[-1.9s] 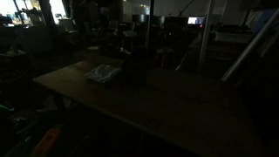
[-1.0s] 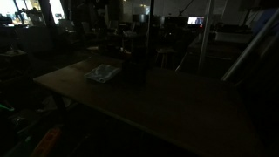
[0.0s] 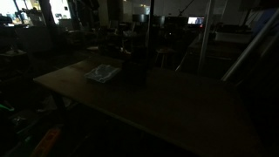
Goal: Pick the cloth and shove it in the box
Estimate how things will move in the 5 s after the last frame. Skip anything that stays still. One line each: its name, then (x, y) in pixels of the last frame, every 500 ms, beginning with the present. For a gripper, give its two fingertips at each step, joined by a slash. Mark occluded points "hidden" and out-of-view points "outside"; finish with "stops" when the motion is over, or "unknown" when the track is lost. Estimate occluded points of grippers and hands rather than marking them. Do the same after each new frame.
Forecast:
light grey cloth: (102, 73) (102, 73) (102, 73) (102, 73) (102, 73) (102, 73) (101, 74) (100, 73) (98, 75) (95, 71) (99, 58)
gripper: (99, 20)/(87, 25) (105, 24)/(93, 27) (107, 39)/(95, 41) (105, 52)/(94, 53) (107, 64)/(96, 64) (108, 74)/(97, 74) (107, 75)/(97, 75) (103, 74)/(99, 74) (100, 74)/(98, 74) (97, 68)/(96, 68) (100, 55)/(99, 55)

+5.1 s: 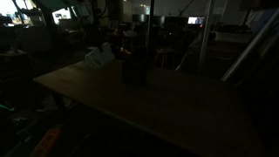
light grey cloth: (100, 56) (121, 48) (130, 47) (133, 51) (133, 57) (134, 59) (134, 60) (133, 62) (130, 62) stops
black box: (134, 73) (134, 73) (134, 73) (134, 73) (134, 73) (134, 73) (134, 73) (133, 73) (131, 72) stops
gripper: (102, 53)/(100, 53) (124, 43)/(122, 43) (136, 40)/(134, 41) (137, 47)/(135, 47) (138, 53)/(136, 53) (136, 58)/(134, 58) (133, 63)/(131, 63) (132, 64)/(130, 64) (131, 66)/(130, 65) (125, 68)/(123, 68) (123, 69)/(122, 68)

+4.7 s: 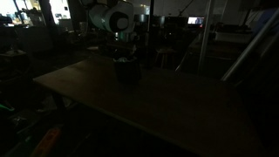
light grey cloth: (126, 63) (132, 63) (138, 64) (138, 64) (138, 64) (138, 64) (138, 64) (138, 64) (138, 64) (138, 66) hidden
black box: (127, 71) (133, 73) (139, 75) (138, 76) stops
gripper: (123, 68)/(121, 68) (126, 69)/(125, 69) (136, 70)/(134, 69) (137, 61)/(133, 61) (133, 58)/(130, 58) (134, 53)/(132, 53) (139, 47)/(137, 47) (142, 41)/(140, 41) (140, 48)/(138, 49) (138, 60)/(136, 60) (135, 70)/(133, 70)

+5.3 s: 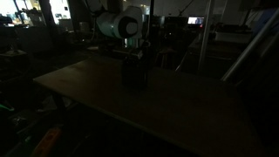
gripper: (134, 76)/(132, 76) (133, 78)/(131, 78) (134, 73)/(132, 72) (136, 57)/(134, 57) (137, 51)/(135, 51) (134, 55)/(132, 55) (132, 60)/(130, 60) (129, 65)/(127, 64) (127, 69)/(125, 68) (125, 71)/(123, 71) (123, 71)/(122, 71)

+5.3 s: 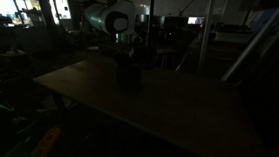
black box: (129, 75) (129, 75) (129, 75) (129, 75) (129, 75) (128, 74) (126, 74) (125, 74) (124, 73) stops
gripper: (124, 71)/(123, 71) (129, 66)/(127, 65) (128, 60)/(126, 60) (127, 61)/(125, 62) (129, 66)/(127, 66) (132, 69)/(130, 69) (128, 73)/(126, 73) (124, 75)/(122, 75) (123, 77)/(122, 77) (123, 77)/(121, 77) (122, 73)/(120, 73)

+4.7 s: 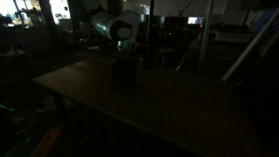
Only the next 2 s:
gripper: (123, 77)/(121, 77) (122, 69)/(120, 69) (126, 56)/(124, 56) (135, 40)/(132, 40) (140, 30)/(133, 31)

